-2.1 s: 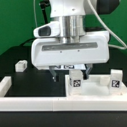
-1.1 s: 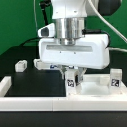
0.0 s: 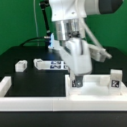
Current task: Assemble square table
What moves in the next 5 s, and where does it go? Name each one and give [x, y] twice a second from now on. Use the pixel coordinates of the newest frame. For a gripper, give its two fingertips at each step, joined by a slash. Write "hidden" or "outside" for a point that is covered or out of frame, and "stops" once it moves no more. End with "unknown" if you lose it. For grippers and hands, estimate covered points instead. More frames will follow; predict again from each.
gripper: [73, 79]/[78, 85] [69, 79]/[85, 84] [67, 78]/[89, 80] [72, 79]/[80, 81] [76, 79]/[76, 82] [78, 79]/[75, 82] [79, 76]/[73, 84] [86, 62]/[81, 69] [90, 62]/[86, 69] [97, 63]/[94, 68] [97, 64]/[94, 68]

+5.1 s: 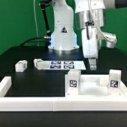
white square tabletop: [91, 89] [91, 89] [91, 89] [91, 89] [91, 89] [91, 89] [86, 87] [79, 85] [77, 82] [72, 80] [73, 79]
white table leg with tags: [74, 84] [74, 84] [74, 84] [75, 84] [74, 84] [74, 84] [74, 84] [75, 83] [84, 80] [91, 76] [94, 73]
white table leg with tags: [114, 84] [114, 84] [115, 84] [115, 84] [115, 84] [115, 84] [110, 81] [104, 75] [100, 71] [89, 66] [83, 63]
gripper: [95, 64]/[94, 69] [80, 71]/[84, 76] [91, 80]/[93, 86] [90, 82]/[91, 84] [91, 81]/[91, 82] [91, 81]/[91, 82] [84, 79]/[84, 80] [67, 79]/[68, 79] [60, 79]/[61, 79] [49, 80]/[51, 80] [47, 80]/[49, 80]

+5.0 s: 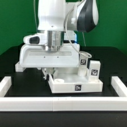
white square tabletop: [73, 79] [72, 79] [67, 78] [69, 80] [72, 80] [88, 83] [91, 86] [91, 88] stops
white table leg with tags: [94, 73] [98, 70] [90, 67] [86, 66] [88, 67] [102, 69] [105, 70] stops
white table leg with tags: [83, 63] [73, 63] [61, 64] [54, 66] [57, 66] [70, 69] [73, 70] stops
gripper: [47, 80]/[49, 80] [52, 84]/[54, 84] [53, 86]/[54, 85] [65, 89]/[65, 88] [66, 89]/[66, 89] [91, 95]/[91, 94] [92, 97]/[92, 96] [92, 96]/[90, 91] [92, 97]/[89, 89] [92, 90]/[89, 83] [67, 54]/[71, 53]

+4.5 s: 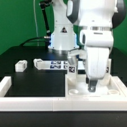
gripper: [92, 90]/[89, 83] [67, 54]/[71, 53] [61, 54]/[75, 53] [44, 48]/[62, 47] [38, 51]/[58, 49] [41, 53]/[59, 51] [41, 57]/[57, 53] [38, 62]/[53, 58] [37, 62]/[52, 59] [34, 64]/[48, 61] [38, 64]/[45, 62]

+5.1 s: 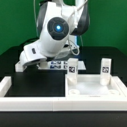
white table leg with tags: [42, 63] [42, 63] [42, 52] [44, 42] [51, 35] [67, 33] [90, 33] [91, 36] [107, 49] [120, 62] [115, 74]
gripper: [38, 63]/[45, 62] [38, 63]/[45, 62] [38, 50]/[45, 48] [38, 46]/[44, 44] [51, 31]/[58, 30] [53, 31]/[61, 30] [89, 29]/[99, 28] [81, 29]/[91, 30] [103, 51]/[113, 50] [114, 54]/[125, 54] [109, 70]/[119, 70]

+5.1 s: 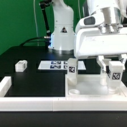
white table leg with tags: [115, 77] [119, 76] [119, 76] [116, 79] [115, 81] [116, 81] [116, 81] [116, 81] [116, 81] [116, 81] [114, 81]
gripper: [109, 73]/[119, 72] [114, 72]/[124, 71] [114, 70]/[124, 69] [109, 76]/[119, 75] [110, 77]/[120, 77] [104, 78]/[125, 77] [103, 78]/[126, 77] [104, 77]/outside [110, 75]/outside [102, 78]/[126, 75] [107, 78]/[121, 77]

